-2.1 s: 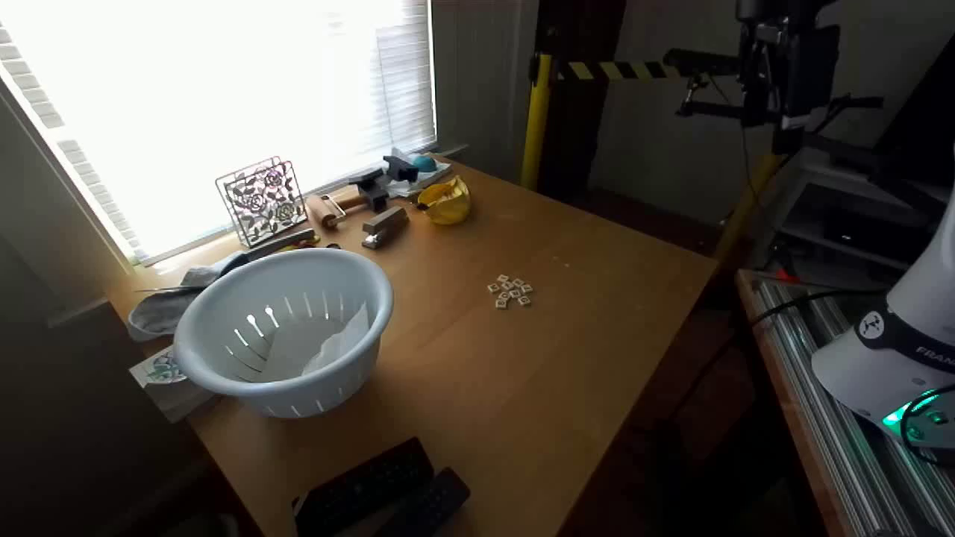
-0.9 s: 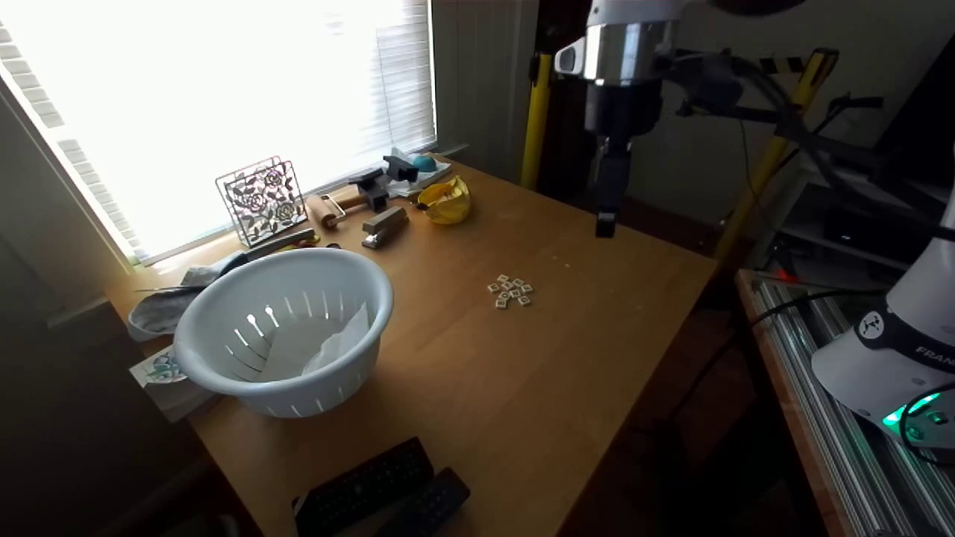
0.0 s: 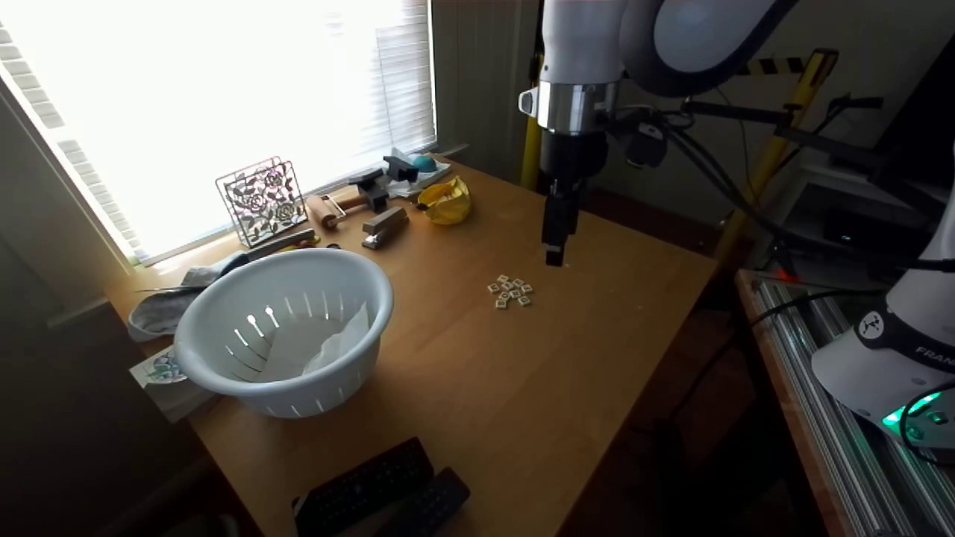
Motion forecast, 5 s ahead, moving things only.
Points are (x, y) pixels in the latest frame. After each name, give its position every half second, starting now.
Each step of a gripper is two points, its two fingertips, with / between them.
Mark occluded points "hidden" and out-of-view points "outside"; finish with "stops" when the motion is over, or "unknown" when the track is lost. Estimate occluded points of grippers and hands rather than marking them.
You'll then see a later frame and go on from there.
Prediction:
cream letter tile: (501, 303) (501, 303) (501, 303) (501, 303) (501, 303) (501, 303) (501, 303) (499, 304) (491, 309) (485, 312) (480, 314)
gripper: (567, 231)/(554, 260) (525, 272)/(505, 300) (515, 283)/(494, 311) (515, 275)/(497, 304) (506, 284)/(497, 301) (497, 301)/(497, 302) (499, 301)/(499, 301) (497, 303)/(497, 303) (491, 306)/(490, 306) (482, 311)/(482, 311) (479, 311)/(479, 312)

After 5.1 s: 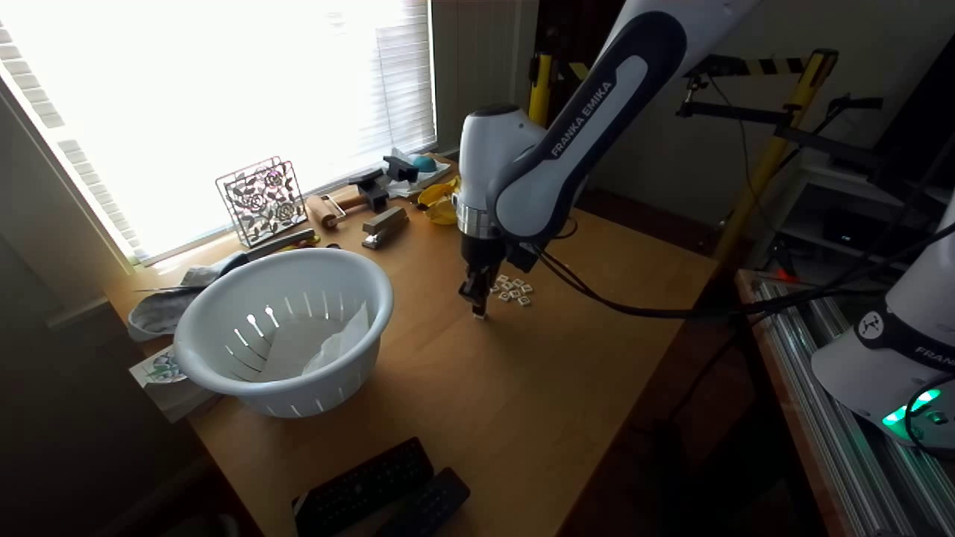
cream letter tile: (506, 295) (506, 295) (506, 295) (506, 295) (506, 295) (506, 295) (505, 296) (500, 298) (494, 301) (489, 303) (485, 304)
gripper: (479, 311)/(479, 311) (478, 307)/(478, 307) (492, 294)/(492, 294) (507, 289)/(507, 289) (508, 291)/(508, 291) (505, 293)/(505, 293) (505, 293)/(505, 293) (501, 294)/(501, 294) (495, 298)/(495, 298) (492, 300)/(492, 300) (486, 300)/(486, 301)

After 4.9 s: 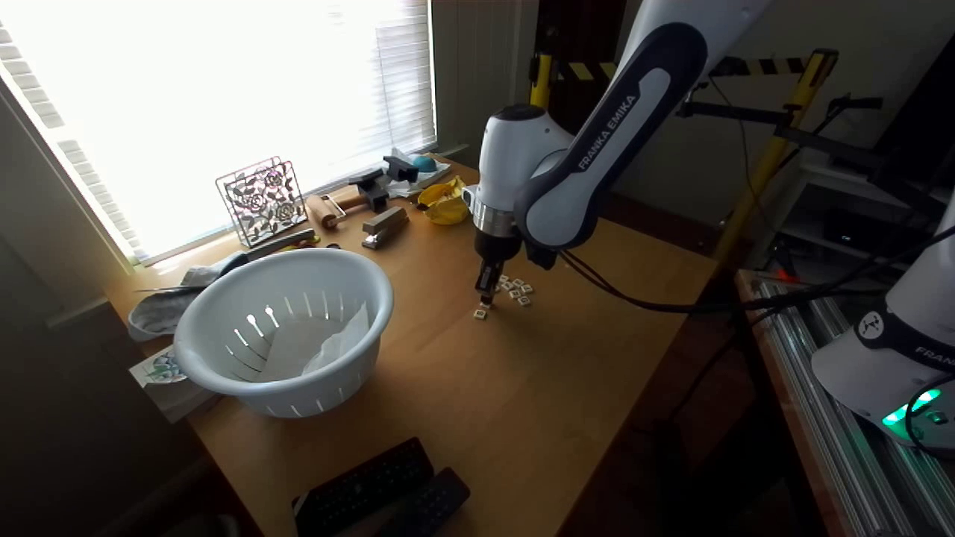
gripper: (487, 300)/(487, 301) (485, 301)/(485, 301) (484, 302)/(484, 302) (484, 303)/(484, 303) (483, 304)/(483, 304) (483, 304)/(483, 305) (482, 301)/(482, 302) (494, 293)/(494, 294) (512, 284)/(512, 285) (519, 284)/(519, 284) (519, 290)/(519, 291)

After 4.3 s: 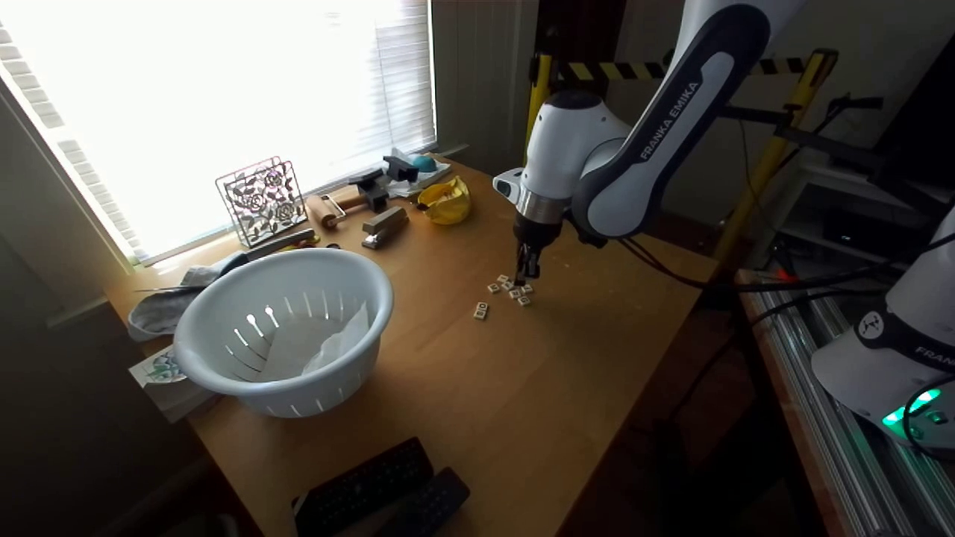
cream letter tile: (515, 294) (514, 294) (514, 294) (513, 294) (513, 294) (510, 296) (502, 299) (496, 301) stops
gripper: (518, 284)/(518, 284) (519, 287)/(519, 287) (519, 292)/(519, 293) (516, 292)/(516, 292) (517, 293)/(517, 294) (515, 296)/(515, 296) (508, 300)/(508, 300) (501, 301)/(500, 301) stops

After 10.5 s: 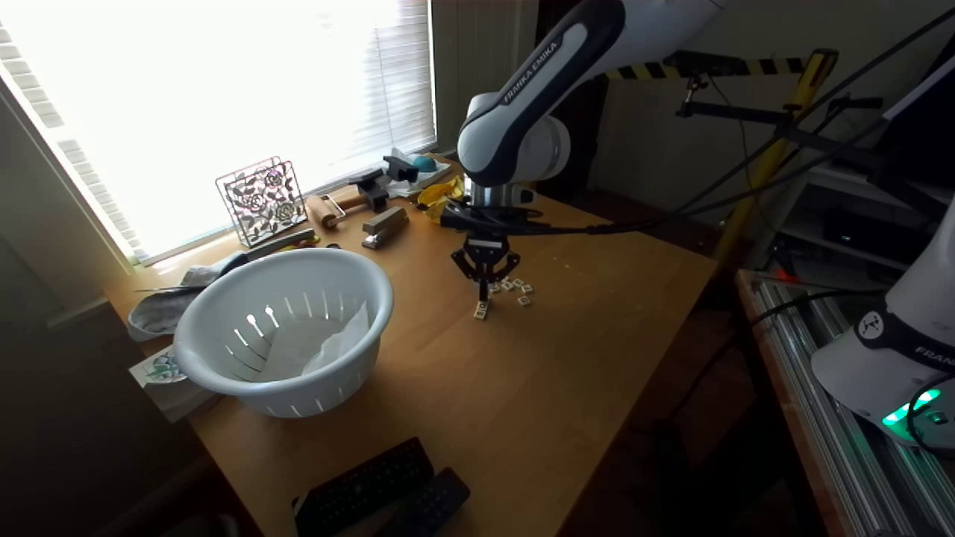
gripper: (485, 299)/(485, 299) (477, 286)/(477, 286) (494, 277)/(493, 277) (522, 271)/(521, 271) (523, 269)/(522, 269) (516, 269)/(516, 269) (511, 278)/(511, 278) (507, 283)/(506, 283) (503, 278)/(503, 279) stops

